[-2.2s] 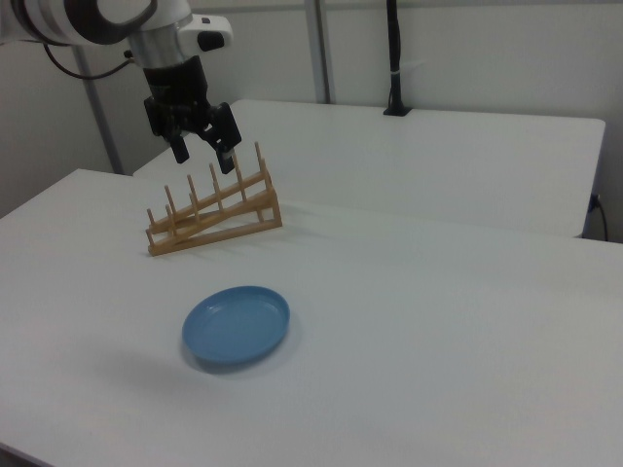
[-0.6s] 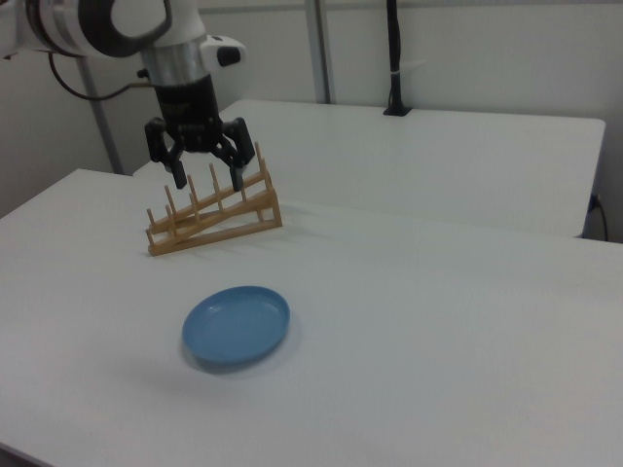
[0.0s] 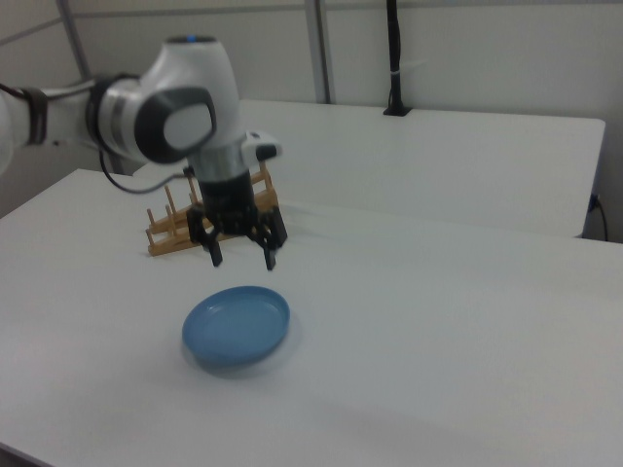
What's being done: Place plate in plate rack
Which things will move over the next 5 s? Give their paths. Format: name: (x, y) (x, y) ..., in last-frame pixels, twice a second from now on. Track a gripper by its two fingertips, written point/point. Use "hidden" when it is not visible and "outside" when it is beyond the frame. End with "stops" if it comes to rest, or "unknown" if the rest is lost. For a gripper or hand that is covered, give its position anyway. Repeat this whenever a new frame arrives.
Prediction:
blue plate: (237, 325) (235, 325) (233, 324) (231, 327) (228, 334) (234, 314) (225, 253) (187, 145) (173, 149) (159, 154) (146, 158)
gripper: (271, 267)/(222, 264) (293, 325)/(248, 320) (298, 353)/(268, 348) (281, 353)/(274, 352) (280, 353)/(271, 350) (273, 342)/(270, 341) (281, 233)/(279, 233) (223, 119)/(221, 120) (149, 93)/(148, 94) (143, 138)/(143, 139) (146, 142)/(146, 142)

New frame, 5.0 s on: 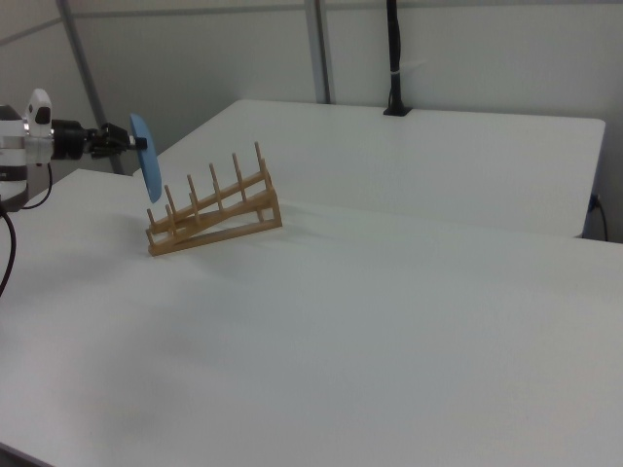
blue plate: (146, 158) (144, 167) (141, 176) (147, 181) (153, 186) (157, 179) (161, 172) (165, 180) (169, 188) (171, 191) (172, 194)
wooden plate rack: (219, 211) (219, 211) (219, 211) (220, 210) (222, 209) (226, 208) (230, 206) stops
gripper: (146, 143)/(146, 144) (150, 147)/(149, 148) (141, 161)/(140, 162) (147, 170)/(147, 171) (151, 171)/(150, 171) (157, 169)/(156, 170) (159, 161)/(159, 161) (161, 162)/(161, 163) (167, 175)/(166, 176) (169, 170)/(163, 177) (150, 161)/(136, 164)

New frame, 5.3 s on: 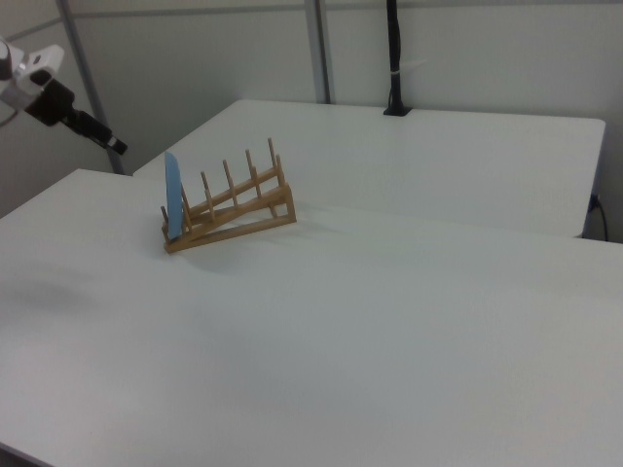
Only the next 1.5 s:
gripper: (125, 151)/(110, 145) (97, 150)/(77, 136) (130, 166)/(100, 153) (200, 171)/(151, 162)

